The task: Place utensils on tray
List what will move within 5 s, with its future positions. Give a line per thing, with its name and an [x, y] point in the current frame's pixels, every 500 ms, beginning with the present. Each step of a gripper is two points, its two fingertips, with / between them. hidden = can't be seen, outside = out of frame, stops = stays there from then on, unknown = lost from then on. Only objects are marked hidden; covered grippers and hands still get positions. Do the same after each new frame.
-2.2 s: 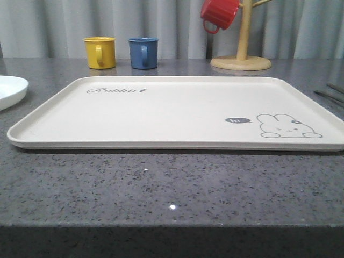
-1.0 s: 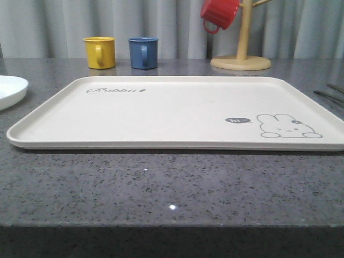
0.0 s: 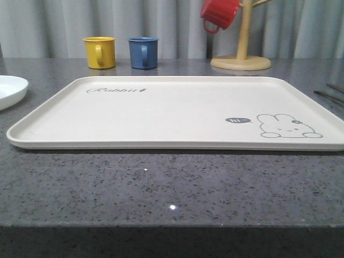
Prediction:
white plate: [8, 92] [8, 92] [8, 92] [9, 90] [10, 89] [50, 70] [100, 74] [121, 107] stops
robot's left gripper: outside outside outside outside outside outside [62, 53]/[63, 53] [75, 89]/[85, 88] [76, 18]/[96, 18] outside outside

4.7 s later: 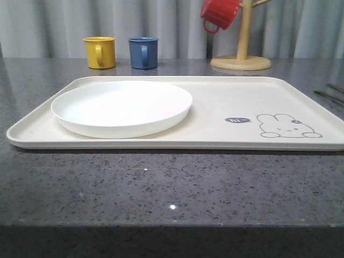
metal fork: [334, 98] [334, 98] [334, 98] [334, 98] [334, 98] [333, 97] [331, 77] [247, 87] [238, 100] [234, 108] [235, 111]
robot's right gripper: outside outside outside outside outside outside outside [234, 75]/[239, 77] [230, 94]/[234, 96] [222, 90]/[238, 95] [254, 61]/[276, 64]

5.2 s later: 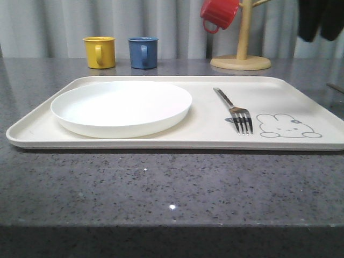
metal chopsticks: [338, 89] [338, 89] [338, 89] [336, 88] [312, 66] [265, 96] [259, 111] stops
robot's right gripper: [315, 32]/[341, 30] outside outside outside [325, 65]/[336, 67] [267, 96]/[278, 99] [259, 103]/[277, 108] [304, 52]/[325, 54] outside outside outside

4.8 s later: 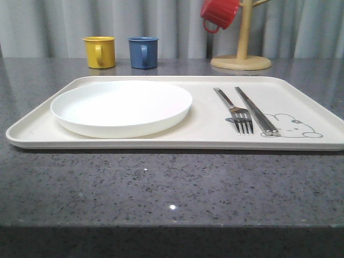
metal spoon: hidden hidden hidden [298, 90] [296, 112] stops
robot's right gripper: outside outside outside [290, 80]/[295, 82] [289, 103]/[299, 105] [296, 49]/[320, 54] outside outside outside outside outside

